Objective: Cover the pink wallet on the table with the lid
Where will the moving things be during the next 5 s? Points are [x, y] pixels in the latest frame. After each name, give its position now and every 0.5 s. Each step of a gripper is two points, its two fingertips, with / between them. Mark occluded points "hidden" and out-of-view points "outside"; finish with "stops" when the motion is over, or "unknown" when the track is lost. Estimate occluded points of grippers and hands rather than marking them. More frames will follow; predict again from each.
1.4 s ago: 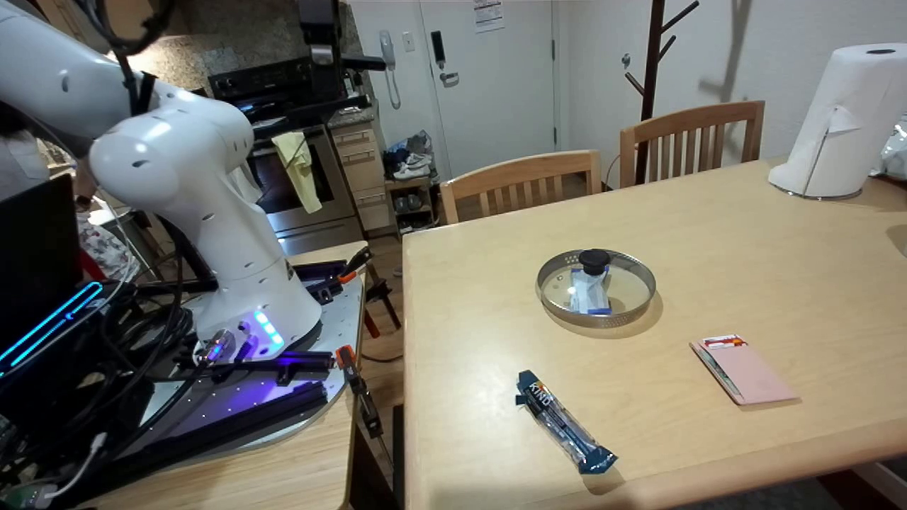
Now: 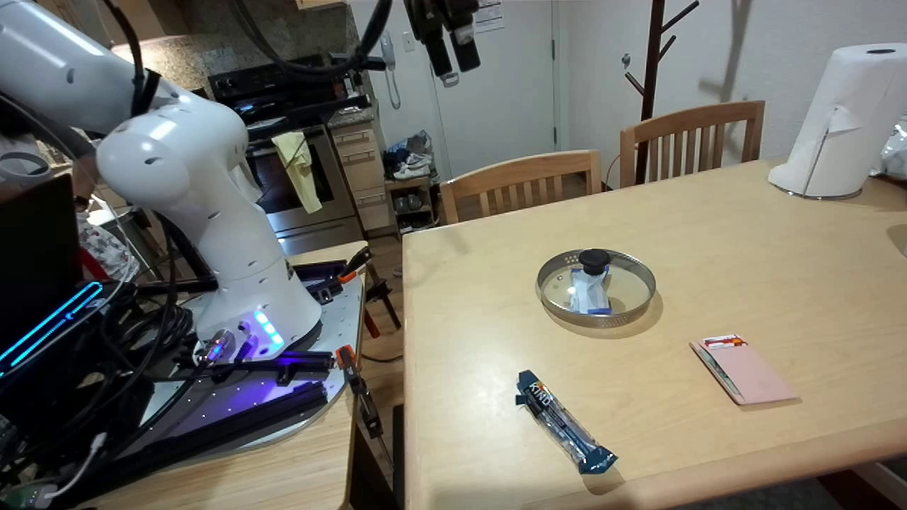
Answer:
gripper: [469, 69]/[446, 74] [509, 74]/[479, 77] [549, 67]/[514, 71] [583, 60]/[543, 68] [606, 86]/[563, 91] [627, 83]/[582, 89] [606, 70]/[567, 76] [602, 68]/[564, 74] [608, 109]/[571, 107] [619, 140]/[582, 134] [634, 184]/[597, 173]

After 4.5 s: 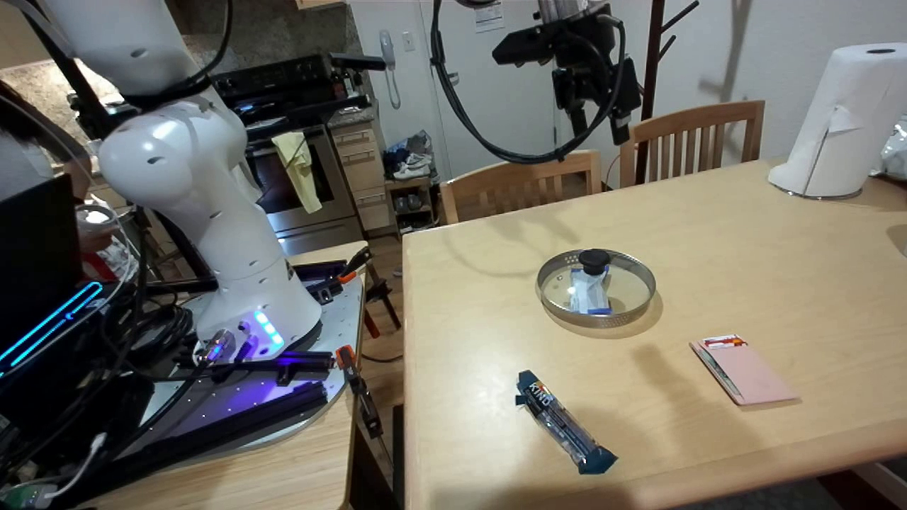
gripper: [620, 142]/[583, 135] [634, 188]/[598, 177] [638, 214]/[603, 199] [639, 213]/[603, 199] [636, 212]/[600, 198] [638, 233]/[603, 216] [650, 270]/[615, 247] [638, 283]/[607, 258] [634, 285]/[603, 260] [627, 286]/[598, 261] [626, 285]/[597, 261]

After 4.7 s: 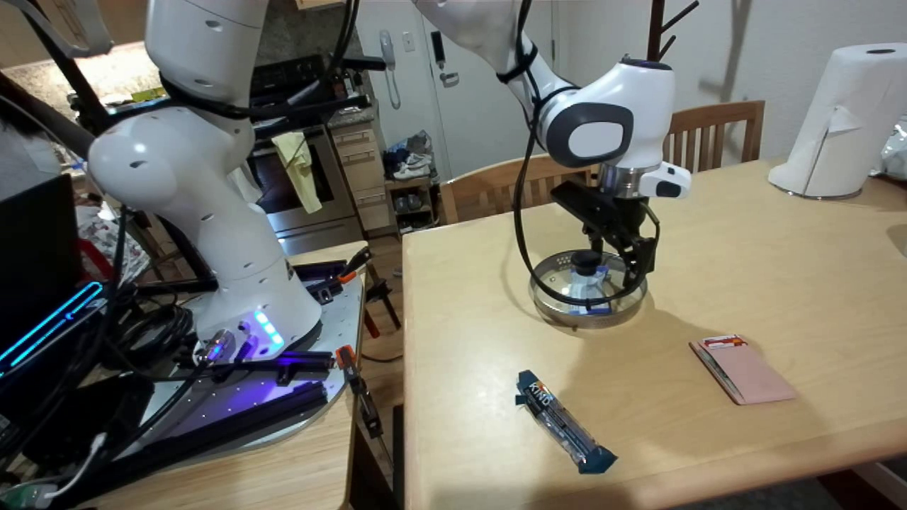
gripper: [627, 286]/[597, 261] [628, 284]/[598, 260] [634, 277]/[603, 254] [623, 284]/[595, 260] [614, 286]/[589, 262] [620, 270]/[595, 247] [603, 285]/[581, 260] [592, 289]/[575, 268] [589, 287]/[577, 272] [589, 288]/[578, 274] [594, 275]/[583, 262]

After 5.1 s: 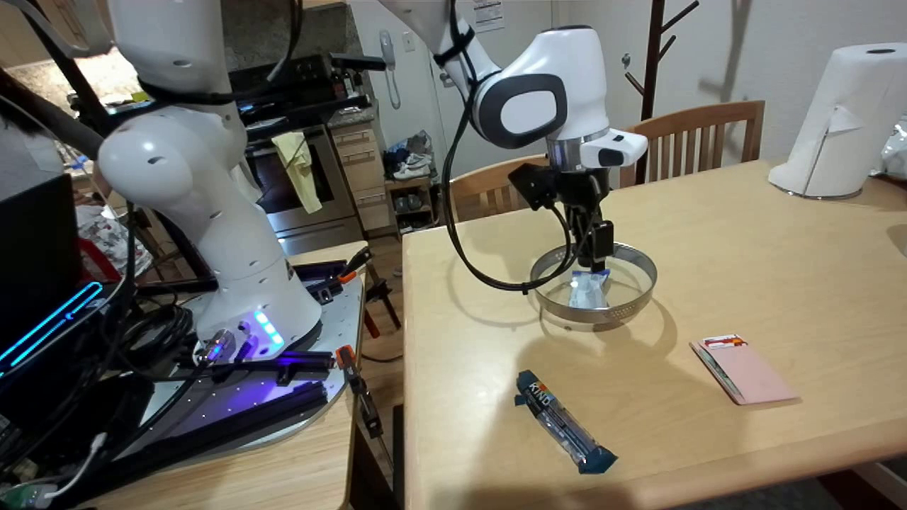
glass pot lid with black knob: [594, 281] [610, 272] [631, 266] [660, 266] [680, 273] [687, 289] [701, 297] [719, 303] [731, 321] [733, 336] [741, 352]
gripper: [598, 271]/[586, 257] [610, 262]/[597, 248] [635, 248]/[621, 234] [666, 247]/[651, 232] [688, 263]/[673, 245] [692, 279]/[679, 259] [705, 290]/[691, 267] [722, 296]/[708, 272] [737, 317]/[723, 290] [740, 333]/[726, 306] [747, 354]/[734, 324]

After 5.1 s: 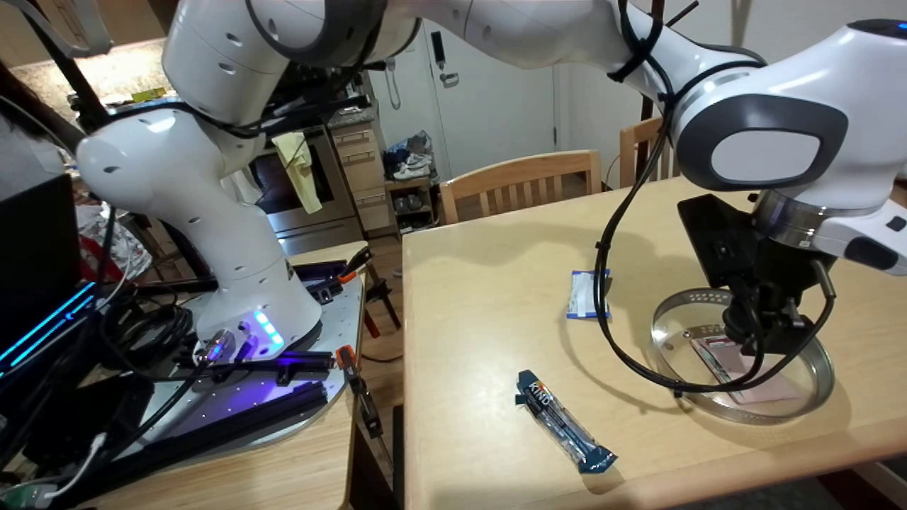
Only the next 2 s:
gripper: [749, 355]/[735, 325] [752, 354]/[734, 315] [758, 342]/[731, 294] [761, 315]/[731, 270] [757, 312]/[727, 268]

